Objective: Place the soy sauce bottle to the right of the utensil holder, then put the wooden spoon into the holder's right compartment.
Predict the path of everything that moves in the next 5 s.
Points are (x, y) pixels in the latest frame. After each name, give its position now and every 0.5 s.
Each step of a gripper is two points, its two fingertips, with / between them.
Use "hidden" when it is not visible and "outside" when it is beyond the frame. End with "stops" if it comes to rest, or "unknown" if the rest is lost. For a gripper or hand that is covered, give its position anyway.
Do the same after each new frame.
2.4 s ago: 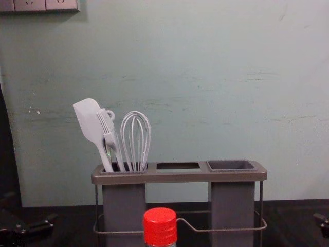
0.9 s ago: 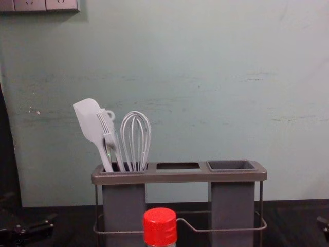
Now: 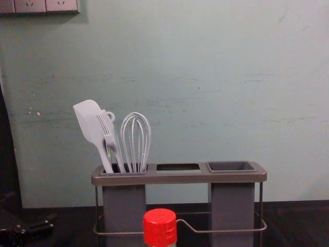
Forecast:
soy sauce bottle with red cap: (160, 242) (160, 242) (160, 242) (160, 242) (160, 242) (160, 242) (182, 232) (263, 216) (288, 212) (295, 210) (292, 210)
robot's right gripper: outside outside/(301, 237) outside/(228, 222) (131, 246)/(183, 211) outside/(168, 213) (130, 237)/(160, 218) (150, 206)/(170, 194) (242, 160)/(258, 152) (296, 164)/(311, 158) (295, 157)/(308, 154) (283, 163)/(296, 160)

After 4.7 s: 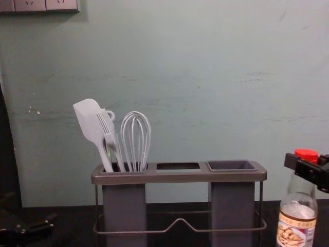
soy sauce bottle with red cap: (298, 209) (288, 211) (283, 211) stops
robot's right gripper: (289, 160)/(302, 157) (280, 164)/(292, 161) (274, 167)/(292, 162) (275, 143)/(312, 133) (239, 186)/(281, 168) (199, 244)/(244, 221) outside/(237, 232) outside/(238, 232) outside outside outside

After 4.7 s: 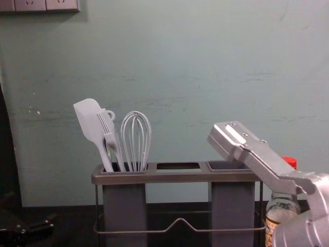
wooden spoon: hidden hidden hidden hidden hidden hidden hidden hidden (232, 240) (287, 204) (320, 122)
robot's right gripper: outside outside outside outside outside outside outside outside outside/(230, 241) (237, 201)/(273, 188) (296, 107)/outside

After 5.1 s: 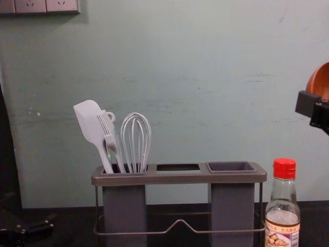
wooden spoon: (325, 104) (324, 107) (325, 85) (301, 75) (270, 76) (251, 78) (232, 81) (217, 86) (213, 109) (214, 134) (218, 145)
robot's right gripper: (300, 104)/outside (299, 107)/outside (304, 99)/outside (266, 50)/(307, 39) (222, 26)/(256, 17) (207, 12)/(237, 12) (198, 28)/(226, 30) (190, 42)/(219, 42) (184, 67)/(213, 65) (184, 95)/(213, 90) (188, 108)/(216, 100)

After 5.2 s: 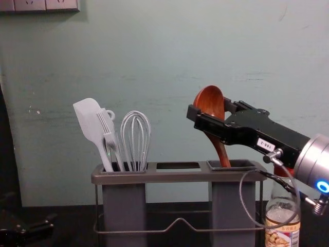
wooden spoon: (220, 148) (222, 167) (215, 168) stops
robot's right gripper: (190, 112)/(218, 102) (195, 113)/(224, 103) (192, 101)/(227, 91) (196, 57)/(232, 49) outside (293, 7)/outside (314, 84)/outside (313, 132)/outside (308, 169)/outside (307, 176)/outside (307, 176)/outside

